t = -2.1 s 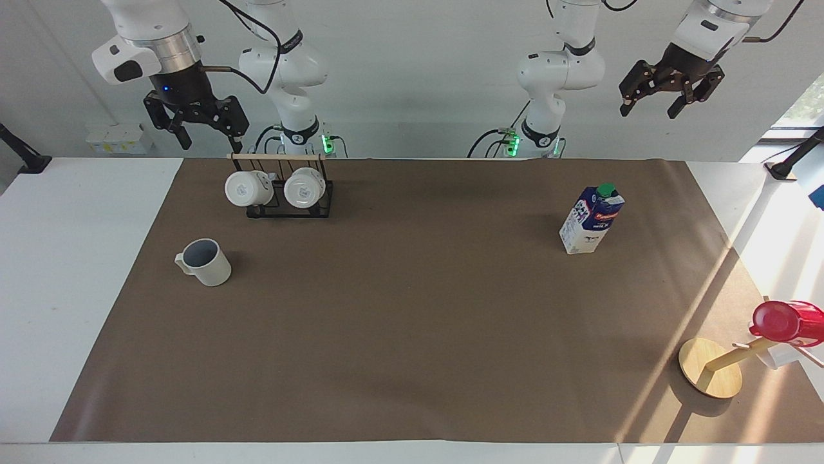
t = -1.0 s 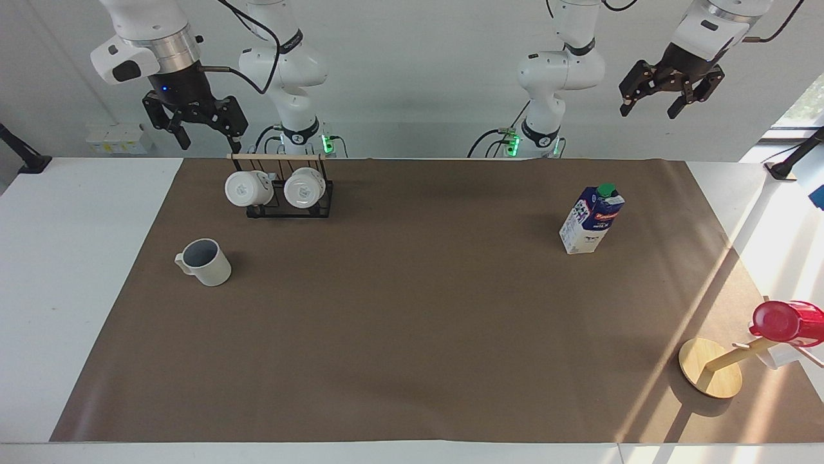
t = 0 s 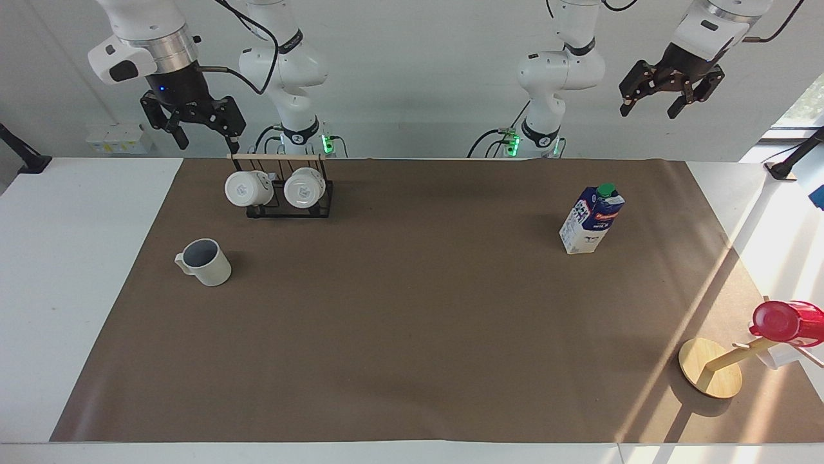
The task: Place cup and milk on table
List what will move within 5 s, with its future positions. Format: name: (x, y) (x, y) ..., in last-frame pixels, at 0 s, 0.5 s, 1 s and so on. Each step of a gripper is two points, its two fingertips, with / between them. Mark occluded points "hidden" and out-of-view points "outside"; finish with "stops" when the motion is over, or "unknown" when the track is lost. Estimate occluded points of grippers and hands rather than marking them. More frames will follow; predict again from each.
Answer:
robot's left gripper: (625, 112)/(670, 114) (625, 112)/(670, 114) (625, 112)/(670, 114) (625, 112)/(670, 114) (625, 112)/(670, 114) (625, 112)/(670, 114) (626, 112)/(670, 113) (627, 103)/(672, 105) (613, 117)/(656, 119) (600, 141)/(640, 142) (592, 169)/(631, 172)
robot's right gripper: (186, 146)/(233, 150) (186, 146)/(233, 150) (186, 146)/(233, 150) (177, 147)/(223, 152) (175, 168)/(221, 173) (185, 211)/(227, 214) (194, 248)/(232, 250) (202, 260)/(238, 262) (208, 263)/(241, 265) (222, 267)/(229, 267) (224, 266)/(225, 267)

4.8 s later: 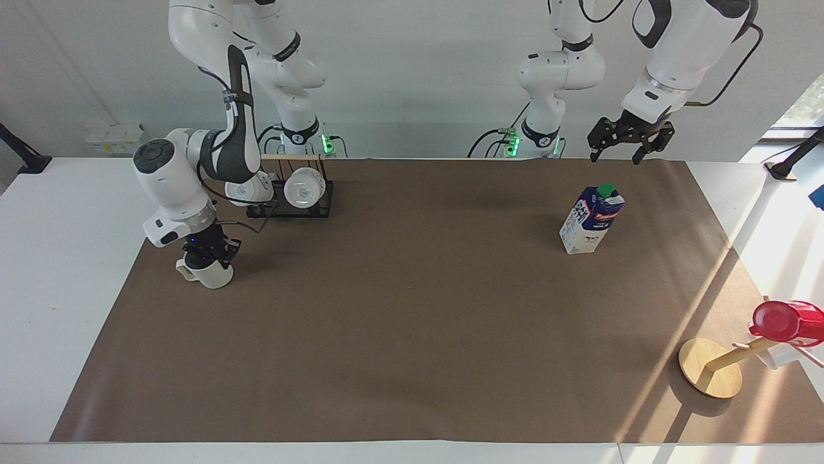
white mug with dark interior: (207, 266) (204, 267) (216, 268) (304, 258) (370, 241) (408, 237) (425, 238) stops
blue and white milk carton: (590, 219) (590, 219) (590, 219) (590, 219) (590, 219) (595, 215) (586, 210) (571, 206) (552, 205) (529, 206) (508, 211)
robot's left gripper: (594, 159)/(633, 161) (588, 181)/(625, 185) (583, 192)/(620, 195) (584, 194)/(617, 197) (590, 196)/(610, 198) (597, 192)/(617, 193) (586, 185)/(605, 185) (572, 182)/(590, 181) (551, 179)/(569, 178) (527, 177)/(546, 176) (504, 185)/(523, 184)
robot's right gripper: (224, 266)/(225, 267) (221, 268)/(222, 268) (237, 266)/(239, 266) (325, 256)/(327, 256) (391, 239)/(393, 239) (429, 240)/(431, 240) (441, 237)/(446, 238) (436, 243)/(448, 246) (423, 232)/(458, 240) (351, 216)/(390, 227) (265, 191)/(307, 200)

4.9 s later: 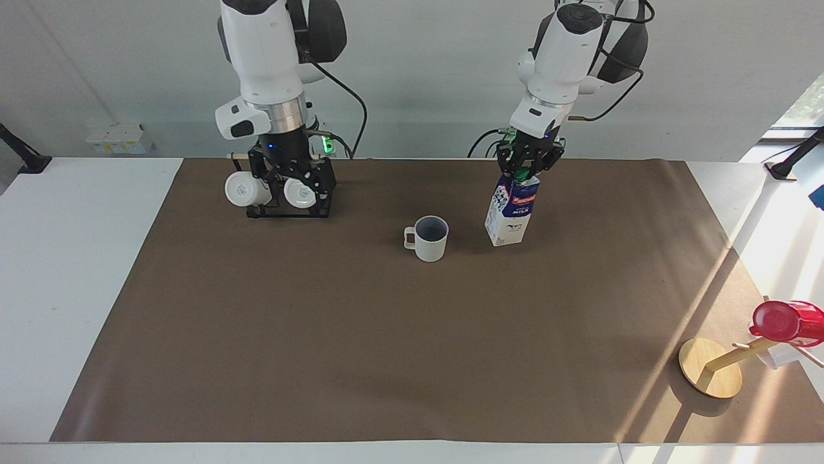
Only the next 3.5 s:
blue and white milk carton: (511, 210) (493, 215) (480, 220) stops
robot's left gripper: (509, 183)/(527, 182) (482, 190)/(500, 190) (474, 201)/(491, 200) (474, 204)/(491, 203) (466, 201)/(497, 200) (472, 179)/(509, 176) (538, 157)/(580, 157) (583, 147)/(627, 148)
robot's right gripper: (280, 197)/(321, 207) (225, 170)/(270, 177) (195, 159)/(242, 165) (195, 160)/(243, 165) (197, 160)/(244, 163) stops

